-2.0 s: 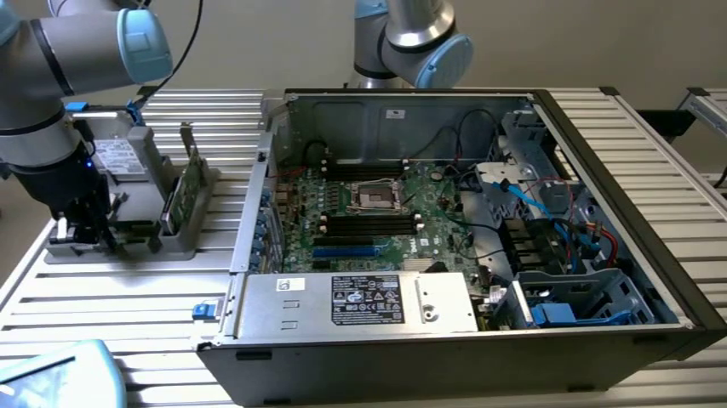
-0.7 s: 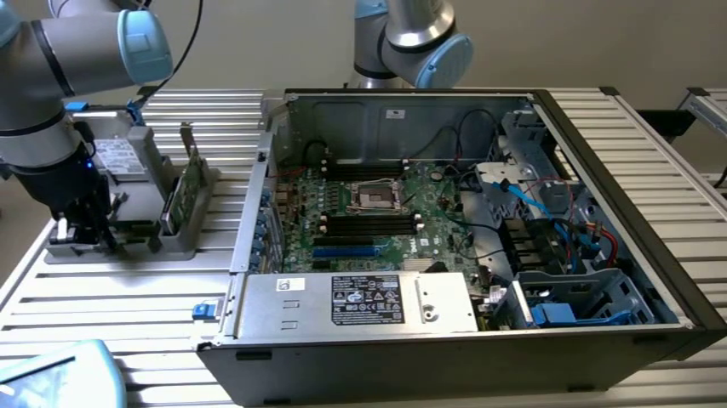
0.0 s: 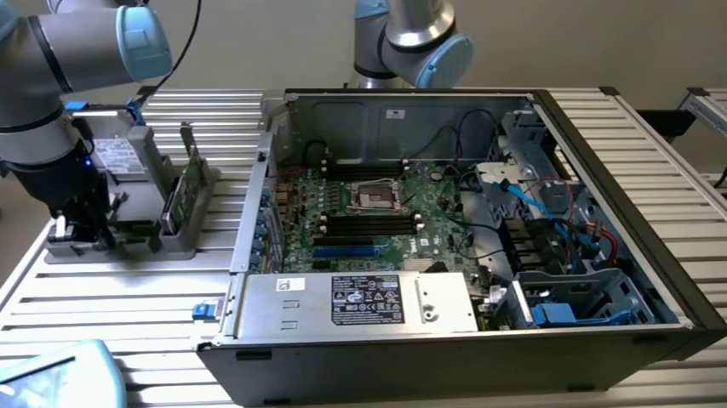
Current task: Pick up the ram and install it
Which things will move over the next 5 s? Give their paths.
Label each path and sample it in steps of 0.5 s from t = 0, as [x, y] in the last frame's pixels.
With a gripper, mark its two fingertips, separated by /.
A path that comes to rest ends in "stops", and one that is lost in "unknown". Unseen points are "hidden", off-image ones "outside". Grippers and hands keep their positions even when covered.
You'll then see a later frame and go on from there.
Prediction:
green RAM stick: [104, 232] [104, 232] [103, 232] [101, 232] [100, 231] [97, 230] [95, 230] [91, 227] [83, 219] [79, 211] [77, 205]
gripper: [104, 244]/[103, 246] [103, 242]/[101, 244] [101, 240]/[100, 242] [100, 238]/[99, 240] [98, 236]/[97, 238] [97, 234]/[96, 237] [96, 232]/[95, 234] [93, 227]/[92, 229] [89, 220]/[88, 222] [85, 214]/[84, 216] [84, 207]/[83, 210]

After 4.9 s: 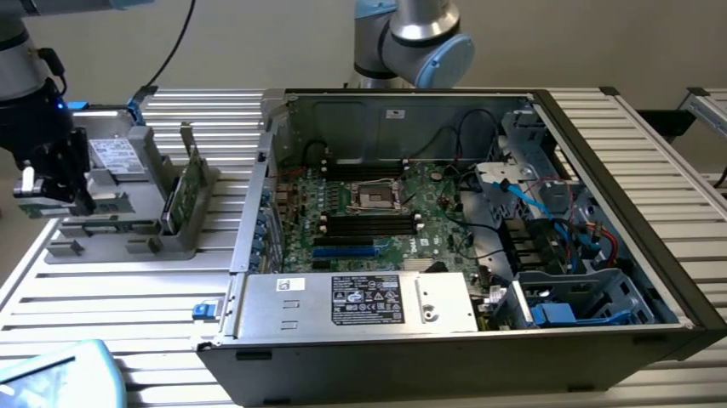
green RAM stick: [76, 205] [79, 201] [82, 195] [82, 184] [87, 171] [97, 159] [110, 151] [126, 144] [142, 139] [155, 135] [168, 131]
gripper: [84, 208]/[83, 211] [87, 204]/[86, 207] [89, 197]/[88, 199] [91, 184]/[90, 187] [96, 171]/[95, 174] [108, 159]/[107, 162] [122, 150]/[121, 153] [137, 144]/[136, 147] [152, 140]/[151, 142] [167, 135]/[166, 138] [181, 132]/[180, 134]

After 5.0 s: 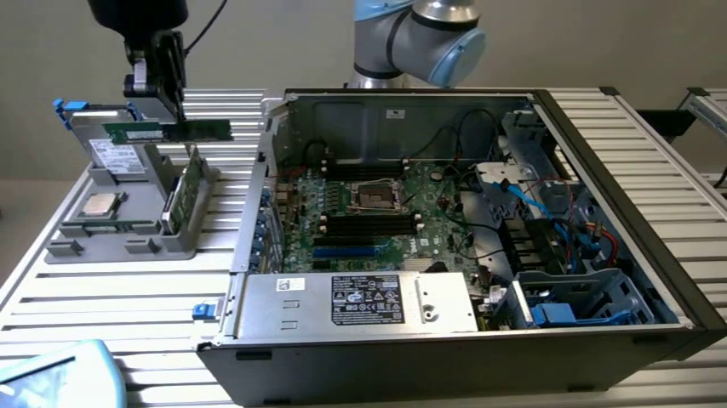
green RAM stick: [168, 131] [185, 127] [202, 124] [221, 122] [242, 120] [263, 118] [284, 116] [304, 114] [321, 118] [338, 121] [355, 124]
gripper: [181, 132]/[180, 134] [195, 128]/[195, 131] [211, 125]/[211, 128] [231, 122]/[230, 125] [251, 119]/[251, 121] [271, 116]/[271, 119] [292, 116]/[292, 118] [312, 116]/[312, 118] [332, 116]/[333, 118] [351, 118]/[351, 120] [365, 123]/[365, 125]

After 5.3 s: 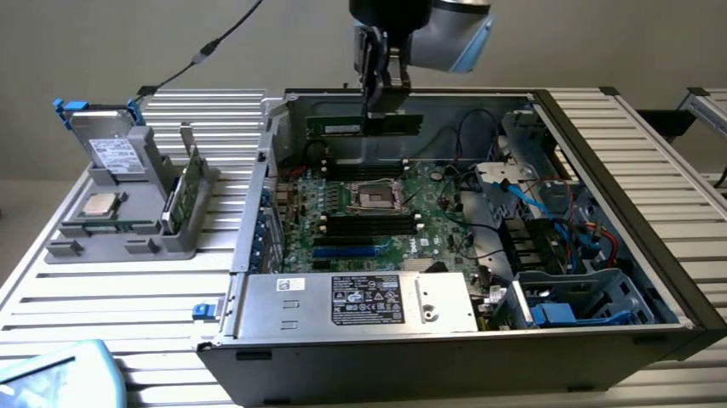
green RAM stick: [365, 126] [373, 132] [381, 138] [384, 143] [383, 147] [383, 151] [382, 155] stops
gripper: [369, 126]/[369, 128] [381, 133]/[382, 136] [388, 139]/[389, 141] [389, 145]/[390, 147] [389, 149]/[390, 152] [388, 152]/[389, 155] [387, 155]/[388, 158] stops

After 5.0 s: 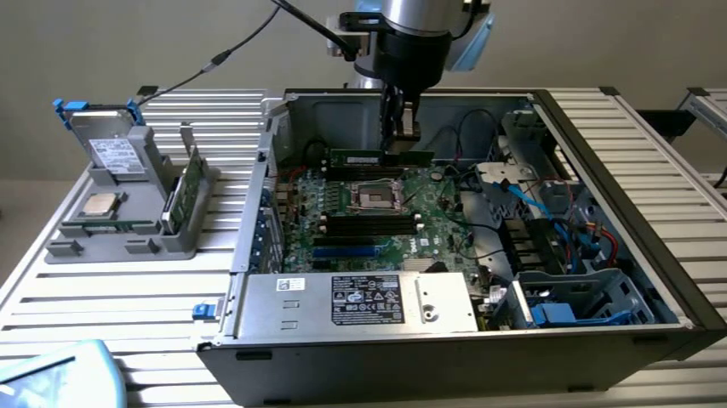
green RAM stick: [382, 159] [381, 163] [380, 168] [378, 173] [376, 178] [374, 183] [373, 187] [373, 192] [373, 196] [373, 201] [373, 205]
gripper: [386, 160]/[387, 162] [386, 163]/[386, 165] [385, 168]/[386, 170] [384, 173]/[385, 175] [380, 178]/[381, 181] [377, 183]/[378, 185] [377, 188]/[377, 190] [376, 192]/[377, 194] [376, 197]/[376, 199] [376, 201]/[376, 203] [375, 205]/[376, 207]

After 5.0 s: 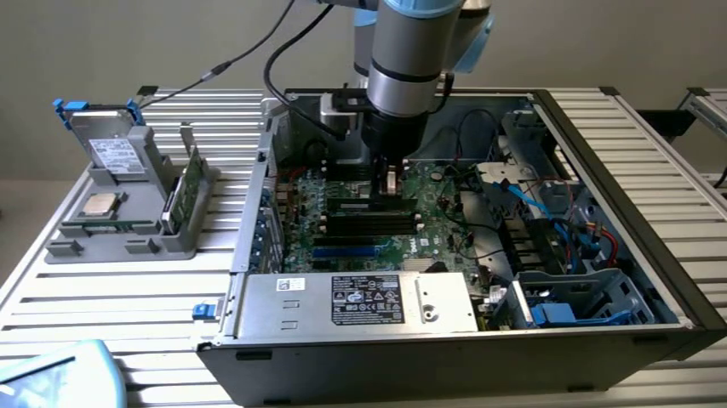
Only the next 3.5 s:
green RAM stick: [373, 205] [372, 209] [372, 212] [371, 214] stops
gripper: [375, 205]/[376, 207] [375, 209]/[376, 211] [376, 213]/[376, 215] [376, 215]/[376, 217] stops

